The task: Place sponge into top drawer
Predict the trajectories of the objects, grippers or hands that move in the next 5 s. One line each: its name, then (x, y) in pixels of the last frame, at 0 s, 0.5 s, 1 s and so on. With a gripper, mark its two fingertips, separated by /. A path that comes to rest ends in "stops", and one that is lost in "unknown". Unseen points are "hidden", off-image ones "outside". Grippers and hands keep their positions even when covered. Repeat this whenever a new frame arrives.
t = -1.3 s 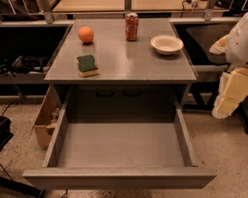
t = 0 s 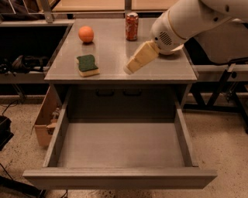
robot gripper with yellow fingers: (126, 71)/(157, 32) (105, 61)/(137, 29) (94, 59)/(125, 30) (86, 60)/(118, 34) (72, 64)/(110, 39) (69, 70)/(106, 46) (72, 75)/(109, 53) (74, 78)/(104, 61) (77, 77)/(98, 65) (78, 77)/(98, 65) (80, 76)/(100, 64)

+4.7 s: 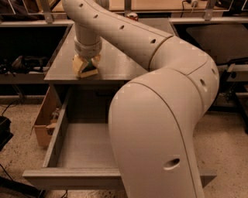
green and yellow sponge: (86, 66) (90, 64) (93, 61) (100, 69) (113, 94) (127, 120) (132, 129) (133, 129) (134, 130) (138, 146) (139, 146)
robot gripper with yellow fingers: (78, 77)/(97, 65) (81, 75)/(101, 63) (84, 73)/(105, 62) (91, 80)/(111, 70) (106, 108)/(124, 96) (120, 135)/(137, 122) (126, 144)/(143, 131) (127, 144)/(144, 132) (128, 145)/(145, 132) (122, 145)/(154, 126) (127, 138)/(160, 115)

